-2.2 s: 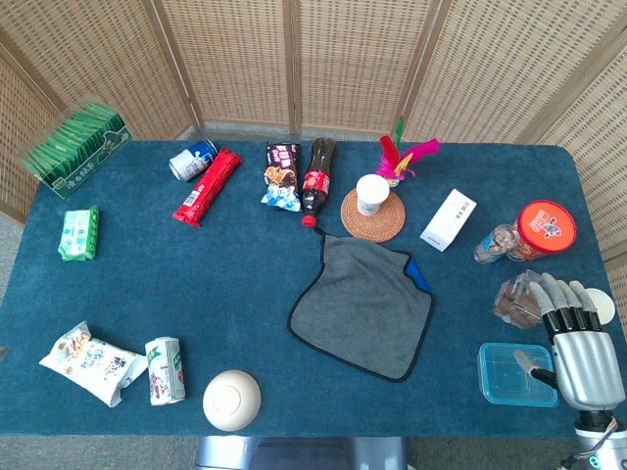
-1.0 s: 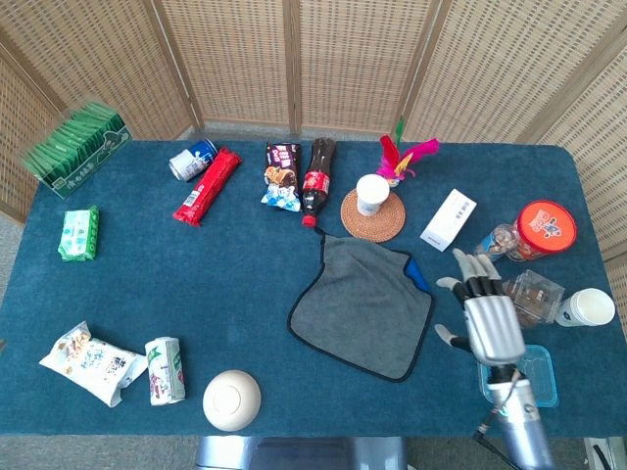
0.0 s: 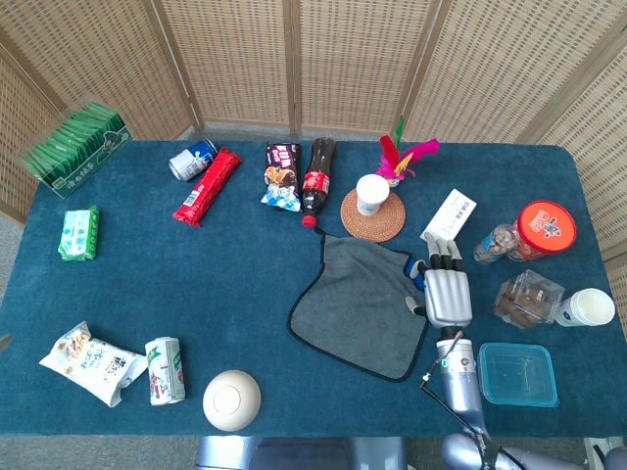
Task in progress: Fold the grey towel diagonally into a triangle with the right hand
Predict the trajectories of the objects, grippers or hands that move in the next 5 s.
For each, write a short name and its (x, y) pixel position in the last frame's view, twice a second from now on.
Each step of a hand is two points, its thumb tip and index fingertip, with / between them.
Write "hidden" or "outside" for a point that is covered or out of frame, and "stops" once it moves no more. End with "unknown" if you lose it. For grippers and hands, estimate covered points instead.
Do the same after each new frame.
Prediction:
right robot hand: (408, 299)/(411, 276) (394, 296)/(400, 268) (394, 290)/(400, 262) (395, 285)/(401, 259) (403, 284)/(409, 265) (409, 282)/(413, 274) (408, 280)/(411, 275) (393, 284)/(397, 279) (369, 291)/(373, 286) (351, 301)/(352, 295) (333, 310)/(334, 305)

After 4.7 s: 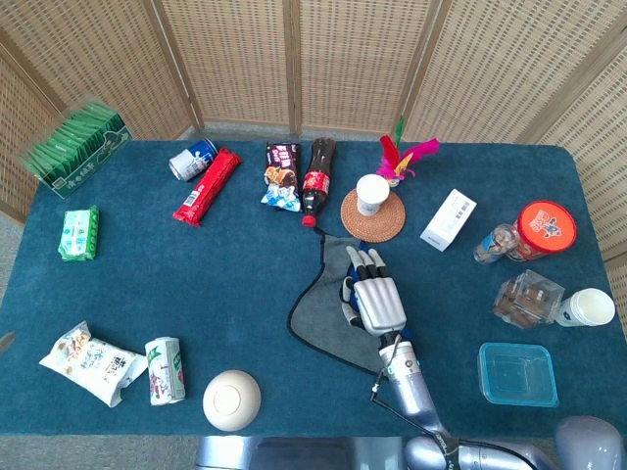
right robot hand: (345, 305)/(346, 299) (324, 314)/(325, 308) (309, 328)/(309, 321) (304, 333)/(305, 327) (303, 336)/(303, 330) (297, 336)/(298, 329) (292, 335)/(293, 329) (293, 345)/(290, 326) (291, 348)/(287, 320) (312, 329)/(305, 299) (382, 298)/(381, 261)

